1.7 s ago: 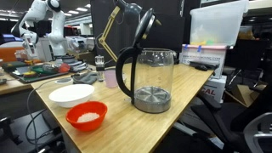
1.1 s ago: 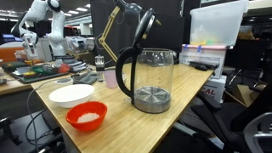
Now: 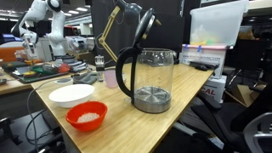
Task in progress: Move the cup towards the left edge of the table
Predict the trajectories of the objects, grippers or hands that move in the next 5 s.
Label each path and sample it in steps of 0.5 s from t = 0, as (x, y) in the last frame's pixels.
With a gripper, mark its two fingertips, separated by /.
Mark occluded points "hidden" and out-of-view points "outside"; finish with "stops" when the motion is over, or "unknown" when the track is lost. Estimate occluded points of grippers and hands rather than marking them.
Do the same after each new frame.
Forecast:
pink plastic cup: (111, 78) (111, 78) (111, 78) (111, 78) (111, 78) (111, 78) (111, 78) (111, 78) (110, 78) (107, 79) (105, 80)
gripper: (89, 4)/(68, 3) (96, 28)/(79, 28) (102, 40)/(88, 40) (103, 43)/(89, 42) (104, 67)/(96, 65) (105, 67)/(97, 65) (105, 72)/(101, 68) (112, 76)/(113, 72) (115, 77)/(117, 73) (115, 74)/(117, 70) (113, 69)/(115, 65)

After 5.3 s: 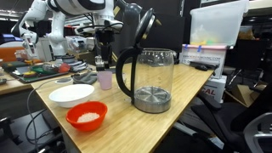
pink plastic cup: (105, 80) (105, 80) (105, 80) (105, 80) (107, 78) (104, 70) (88, 61) (75, 61) (68, 62) (57, 68) (53, 73)
gripper: (108, 69)/(110, 65) (100, 75)/(103, 71) (99, 83)/(101, 79) (103, 85)/(104, 83) (107, 80)/(107, 80) (108, 71)/(108, 70) (90, 60)/(90, 60) (72, 62)/(71, 62) (72, 63)/(71, 63) (62, 69)/(62, 69) (55, 76)/(54, 75)

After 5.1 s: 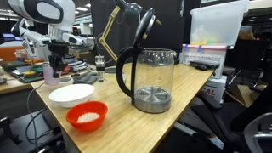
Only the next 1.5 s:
pink plastic cup: (52, 75) (54, 81) stops
gripper: (56, 78)/(56, 78) (59, 81)/(57, 80) (64, 76)/(57, 72) (63, 69)/(53, 64)

